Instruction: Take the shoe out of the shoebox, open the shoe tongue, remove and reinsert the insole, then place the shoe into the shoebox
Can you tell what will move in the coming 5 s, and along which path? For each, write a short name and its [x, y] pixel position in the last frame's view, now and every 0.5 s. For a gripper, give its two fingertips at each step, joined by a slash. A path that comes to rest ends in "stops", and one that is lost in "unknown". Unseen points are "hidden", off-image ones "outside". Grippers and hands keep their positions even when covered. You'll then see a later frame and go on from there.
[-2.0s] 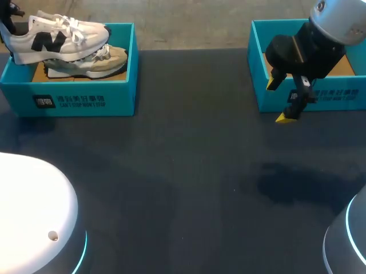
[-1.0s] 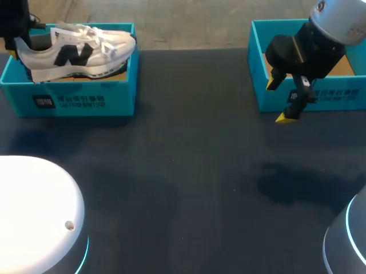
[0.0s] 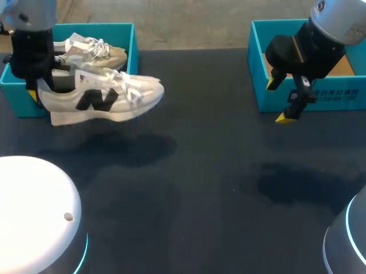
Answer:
white sneaker with black logo: [99, 95] [120, 120] [137, 141] [156, 156] [164, 167] [172, 179] [175, 183] stops
robot's left gripper: [45, 99]/[39, 99] [66, 121]/[60, 120] [78, 140]/[72, 139] [99, 156]/[93, 155] [108, 167]/[103, 166] [117, 178]/[111, 177] [123, 184]/[118, 183] [132, 183]/[110, 181] [129, 161]/[96, 161] [121, 157]/[87, 159] [108, 155]/[72, 161]

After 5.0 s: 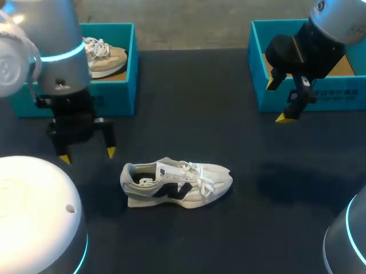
robot's left gripper: [108, 155]/[72, 161] [90, 142]/[58, 159] [83, 140]/[58, 164] [84, 139]/[64, 163] [85, 153]/[71, 178] [90, 161]/[80, 188] [93, 160]/[84, 187] [108, 170]/[105, 197] [126, 176]/[126, 202] [136, 177]/[137, 203] [139, 176]/[140, 201]

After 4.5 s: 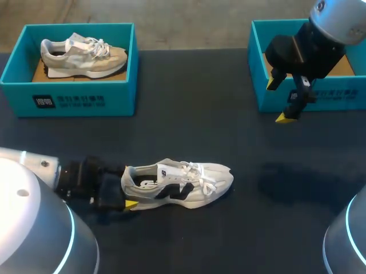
robot's left gripper: [136, 177]/[137, 203] [139, 176]/[140, 201] [141, 177]/[142, 203] [142, 177]/[142, 201] [142, 174]/[141, 197] stops
robot's right gripper: [280, 121]/[271, 92] [280, 121]/[271, 92] [280, 121]/[271, 92] [280, 121]/[271, 92] [280, 121]/[271, 92] [280, 121]/[271, 92] [280, 121]/[271, 92] [266, 111]/[267, 83] [228, 102]/[247, 81] [205, 101]/[234, 89] [205, 102]/[234, 89]

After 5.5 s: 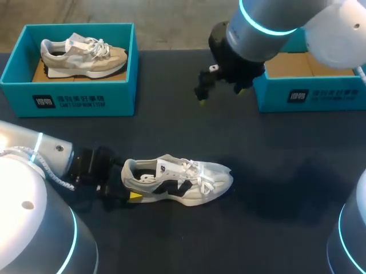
robot's right gripper: [202, 101]/[234, 92] [176, 104]/[212, 101] [152, 123]/[187, 121] [139, 139]/[175, 136] [138, 140]/[174, 135] [149, 155]/[182, 148] [147, 169]/[179, 161] [149, 172]/[180, 163] [155, 175]/[186, 167] [169, 173]/[190, 168] [182, 166]/[183, 166]

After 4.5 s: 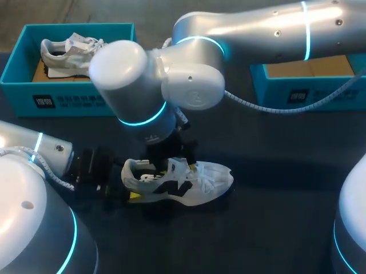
robot's right gripper: [169, 173]/[190, 168] [182, 166]/[183, 166] [194, 158]/[195, 158] [210, 155]/[211, 155] [223, 161]/[224, 161] [222, 162]/[237, 163] [204, 147]/[236, 148] [200, 141]/[231, 131] [189, 138]/[210, 119] [175, 135]/[198, 116] [176, 138]/[197, 117]

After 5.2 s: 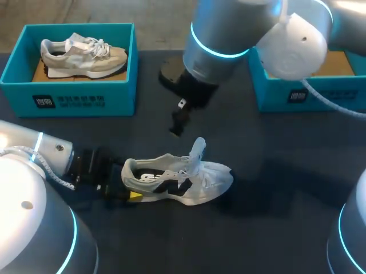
robot's right gripper: [176, 134]/[192, 109] [165, 137]/[166, 108] [157, 134]/[157, 127] [157, 131]/[157, 131] [156, 146]/[156, 146] [157, 166]/[157, 166] [158, 169]/[158, 169] [163, 175]/[163, 175] [166, 176]/[166, 176] [168, 173]/[168, 173] [167, 178]/[168, 169]

